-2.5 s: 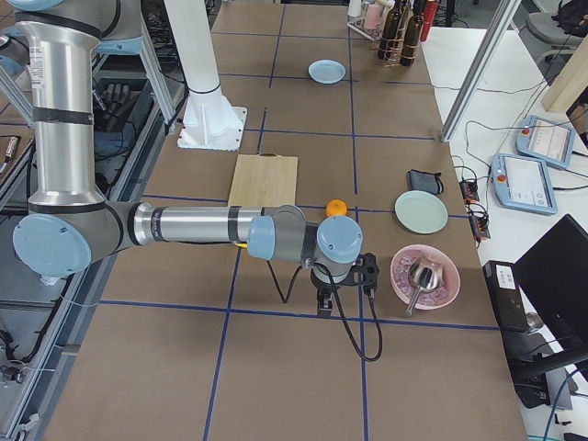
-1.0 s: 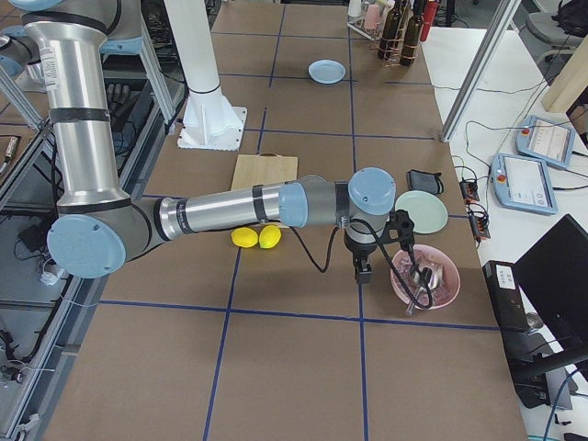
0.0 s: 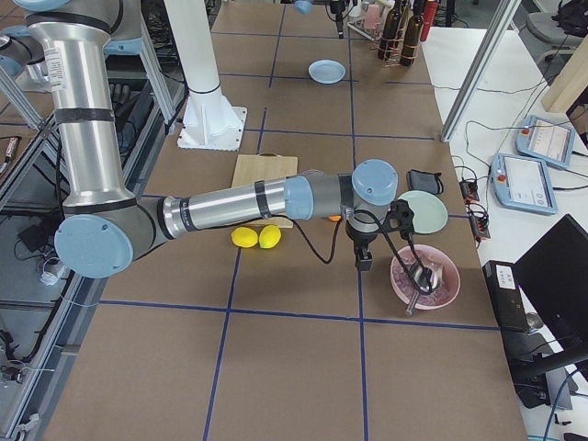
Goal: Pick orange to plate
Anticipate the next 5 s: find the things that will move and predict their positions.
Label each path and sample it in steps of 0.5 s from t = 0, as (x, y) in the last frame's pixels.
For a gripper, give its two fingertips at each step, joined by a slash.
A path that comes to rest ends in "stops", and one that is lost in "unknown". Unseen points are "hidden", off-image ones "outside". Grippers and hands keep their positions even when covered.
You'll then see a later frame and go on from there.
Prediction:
light blue plate: (327, 72) (327, 72) (327, 72) (327, 72) (327, 71) (327, 70) (327, 68) (335, 64) (351, 59) (349, 77) (341, 102)
robot's left gripper: (343, 28)/(342, 35) (336, 44)/(337, 52) (330, 53)/(331, 61) (328, 57)/(329, 65) (329, 60)/(329, 65) (329, 61)/(329, 64) (328, 61)/(328, 61) (330, 48)/(330, 49) (349, 47)/(349, 48) (347, 72)/(348, 72) (331, 99)/(331, 99)
robot's right gripper: (354, 234)/(359, 265) (354, 228)/(358, 259) (354, 227)/(358, 258) (354, 227)/(358, 257) (354, 225)/(358, 256) (354, 223)/(358, 254) (355, 223)/(358, 253) (355, 222)/(358, 253) (354, 220)/(357, 250) (353, 209)/(354, 239) (350, 196)/(350, 224)

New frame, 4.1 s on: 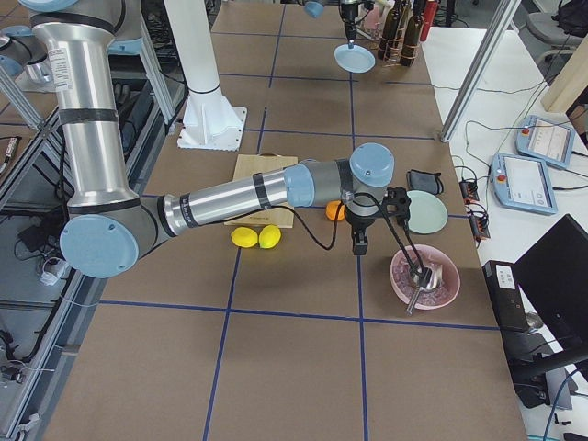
light blue plate: (355, 58) (347, 83) (339, 109) (326, 127) stops
orange: (336, 210) (336, 210) (336, 210) (336, 210) (336, 210) (336, 210) (336, 210) (336, 210) (336, 210) (336, 210) (334, 195)
robot's left gripper: (352, 50)/(352, 50) (343, 80)/(343, 80) (328, 104)/(328, 104) (320, 116)/(320, 116) (327, 102)/(332, 107) (340, 73)/(343, 82) (344, 56)/(345, 65) (345, 52)/(346, 61) stops
robot's right gripper: (354, 218)/(357, 248) (352, 205)/(353, 235) (349, 194)/(349, 222) (349, 191)/(349, 218) (346, 193)/(346, 218) (340, 191)/(341, 214) (339, 189)/(341, 209) (336, 190)/(339, 209) (335, 197)/(338, 216) stops

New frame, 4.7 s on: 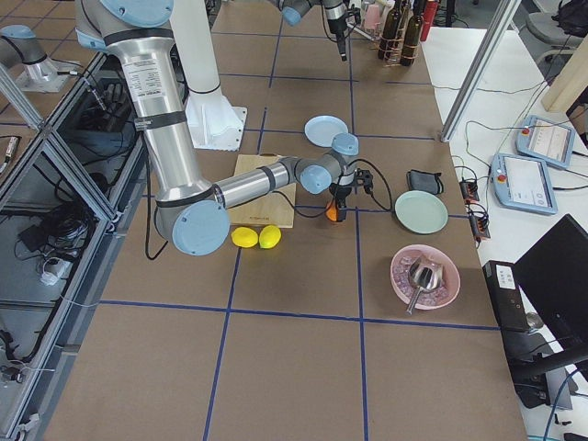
orange: (336, 210) (333, 184) (329, 157) (326, 131) stops
robot's left gripper: (344, 50)/(345, 59) (347, 45)/(347, 55) (351, 27)/(347, 37) (350, 12)/(346, 22) (349, 7)/(345, 18) (345, 6)/(341, 17) (342, 6)/(337, 17) (342, 3)/(336, 14) outside/(333, 7) outside/(327, 0) outside
robot's right gripper: (337, 204)/(339, 219) (336, 191)/(339, 206) (336, 153)/(338, 167) (328, 128)/(328, 141) (326, 125)/(327, 136) (326, 122)/(326, 133) (327, 115)/(328, 129) (334, 113)/(336, 127) (343, 128)/(348, 147) (354, 176)/(363, 198) (349, 228)/(360, 255)

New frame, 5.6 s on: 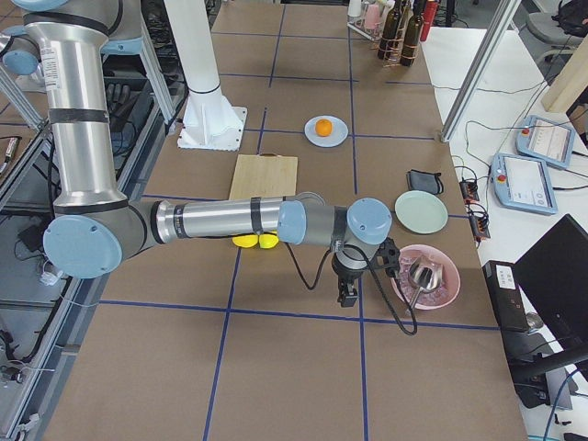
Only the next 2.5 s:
robot's right gripper: (335, 270)/(339, 302) (327, 283)/(329, 316) (333, 281)/(333, 315) stops

